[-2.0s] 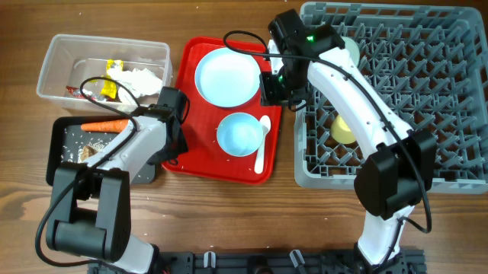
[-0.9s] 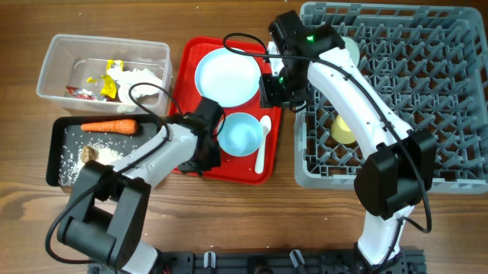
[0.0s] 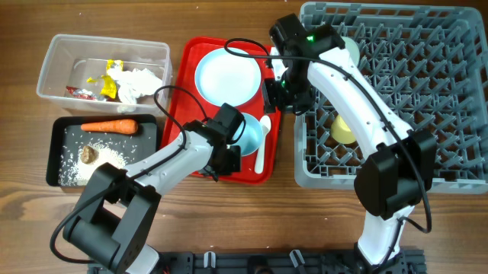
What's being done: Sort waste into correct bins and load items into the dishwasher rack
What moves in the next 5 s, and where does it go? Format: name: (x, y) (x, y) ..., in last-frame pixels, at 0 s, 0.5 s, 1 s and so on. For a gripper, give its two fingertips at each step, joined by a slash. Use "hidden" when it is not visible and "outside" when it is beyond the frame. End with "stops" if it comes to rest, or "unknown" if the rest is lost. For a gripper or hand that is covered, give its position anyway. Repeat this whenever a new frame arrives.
robot's left gripper: (229, 170)/(229, 170) (245, 179)/(245, 179) (246, 161)/(246, 161) (229, 185)/(232, 186) (236, 194)/(236, 194) (242, 188)/(242, 188) (245, 186)/(245, 186) (246, 186)/(246, 186) (244, 151)/(246, 152) (220, 136)/(231, 134) (219, 139)/(224, 138)

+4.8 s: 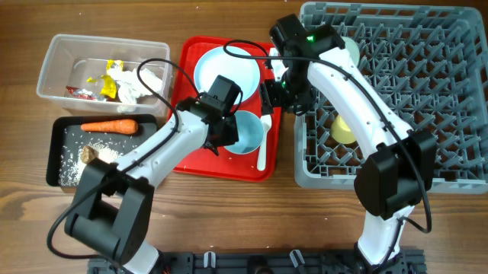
light blue bowl: (242, 132) (244, 134) (244, 134) (242, 130) (242, 130) (233, 126) (225, 124) (216, 118) (218, 119) (219, 120) (222, 121)
robot's left gripper: (217, 138)/(227, 137) (222, 138)/(222, 138) (220, 134)/(221, 134) (217, 132)/(217, 132) (216, 133)/(216, 133) (209, 129)/(209, 129) (201, 128)/(201, 128) (193, 126)/(193, 125) (196, 126)/(196, 126) stops
robot's right gripper: (263, 113)/(287, 111) (263, 113)/(287, 111) (263, 113)/(287, 111) (263, 113)/(286, 110) (262, 113)/(285, 111) (247, 117)/(269, 112) (248, 115)/(271, 110) (239, 109)/(261, 105) (230, 111)/(249, 107) (233, 114)/(244, 112) (235, 111)/(241, 110)

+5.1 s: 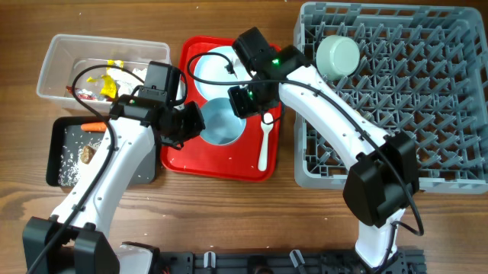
light blue bowl: (222, 121) (222, 122) (222, 122) (223, 121) (229, 115) (314, 64) hidden hidden (435, 29) stops
robot's left gripper: (199, 128)/(199, 128) (199, 128)/(199, 128) (199, 128)/(199, 128) (199, 128)/(199, 128) (194, 125)/(213, 118) (176, 120)/(202, 108) (171, 121)/(204, 106) stops
robot's right gripper: (236, 113)/(242, 111) (242, 114)/(242, 114) (241, 115)/(244, 114) (243, 115)/(243, 115) (248, 111)/(248, 111) (334, 59)/(334, 59) outside (451, 22)/(451, 22) (449, 21)/(449, 21) (446, 29)/(446, 29) (444, 25)/(445, 25)

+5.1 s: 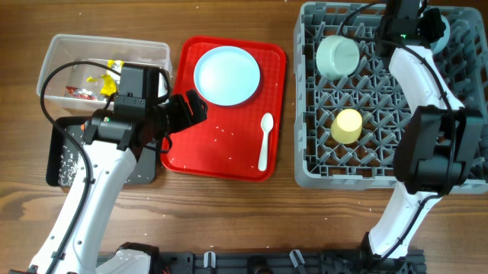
light blue bowl: (434, 33) (431, 32) (423, 31) (420, 32) (409, 42) (400, 50) (391, 56) hidden hidden hidden hidden
pale green bowl: (338, 57) (338, 57) (338, 57) (336, 58) (333, 64) stops
yellow cup: (346, 126) (346, 126) (346, 126) (347, 128) (350, 133) stops
robot's right gripper: (444, 25)/(444, 25) (445, 21)/(445, 20) (436, 30)/(436, 30) (430, 32)/(430, 32) (411, 46)/(419, 40) (393, 50)/(416, 33) (372, 44)/(396, 24) (381, 18)/(432, 8) (337, 57)/(371, 62) (330, 70)/(366, 77) (330, 75)/(366, 81)

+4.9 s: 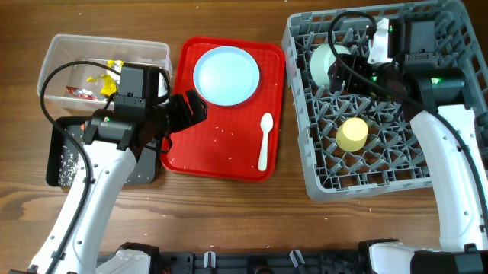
light blue plate: (226, 76) (226, 76) (226, 76) (226, 76) (226, 76) (226, 76) (226, 76) (226, 76) (226, 76) (229, 77) (240, 68)
robot's left gripper: (171, 121)/(204, 105) (171, 121)/(204, 105) (171, 121)/(204, 105) (173, 97)/(206, 83) (176, 81)/(200, 68) (190, 70)/(204, 63) (194, 83)/(210, 75) (195, 93)/(211, 85) (201, 96)/(205, 94) (202, 90)/(202, 90) (201, 77)/(201, 77)
robot's right gripper: (330, 72)/(366, 78) (331, 77)/(368, 83) (330, 85)/(370, 91) (330, 88)/(370, 95) (330, 88)/(370, 94) (330, 88)/(370, 94) (330, 87)/(370, 93) (330, 87)/(370, 94) (330, 88)/(370, 95) (331, 88)/(369, 94) (322, 88)/(358, 93)

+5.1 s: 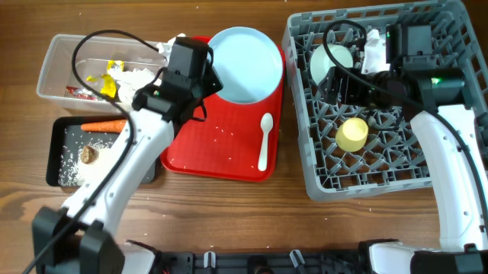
light blue plate: (243, 65) (267, 83) (272, 87) (272, 87) (272, 88) (278, 86) (319, 70) (384, 45) (383, 57) (378, 68) (376, 77)
robot's left gripper: (207, 75)/(207, 75) (229, 89)/(229, 89) (231, 91)/(231, 90) (231, 91)/(231, 91) (231, 91)/(231, 91) (225, 93)/(238, 88) (207, 99)/(230, 90) (203, 104)/(227, 94) (202, 106)/(226, 97) (202, 108)/(225, 98) (200, 110)/(224, 101)
robot's right gripper: (320, 86)/(355, 91) (308, 82)/(334, 86) (301, 83)/(315, 84) (303, 83)/(311, 84) (306, 86)/(307, 86) (309, 85)/(309, 86) (362, 68)/(362, 68) (436, 42)/(436, 42) (433, 49)/(433, 49) (421, 53)/(422, 53) (387, 64)/(406, 62)

